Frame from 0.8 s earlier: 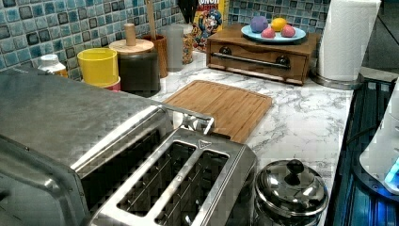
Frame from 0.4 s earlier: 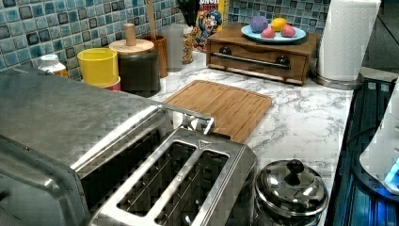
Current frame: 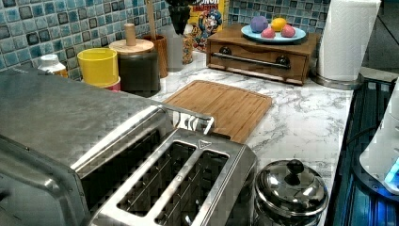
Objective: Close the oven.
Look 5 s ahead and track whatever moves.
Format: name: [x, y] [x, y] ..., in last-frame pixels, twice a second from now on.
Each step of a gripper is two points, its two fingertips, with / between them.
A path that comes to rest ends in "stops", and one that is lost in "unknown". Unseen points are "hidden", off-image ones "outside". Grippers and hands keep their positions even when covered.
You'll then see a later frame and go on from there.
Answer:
toaster oven door: [149, 133] [149, 133] [149, 133] [149, 133] [149, 133] [149, 133] [149, 133] [149, 133] [149, 130] [148, 123] [144, 117]
black robot gripper: [181, 34]/[178, 33] [188, 62]/[184, 61] [186, 74]/[182, 72] [179, 98]/[176, 96] [176, 107]/[172, 106] [177, 113]/[173, 111] [174, 114]/[170, 112] [177, 115]/[173, 113] [175, 112]/[172, 110] [170, 108]/[167, 106] [161, 98]/[156, 96]

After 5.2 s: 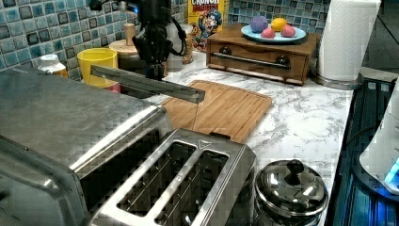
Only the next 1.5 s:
toaster oven door: [142, 114] [129, 113] [123, 115] [116, 117]
black robot gripper: [156, 93]/[152, 91] [138, 92]/[133, 90] [129, 92]/[124, 90] [120, 92]/[115, 90]

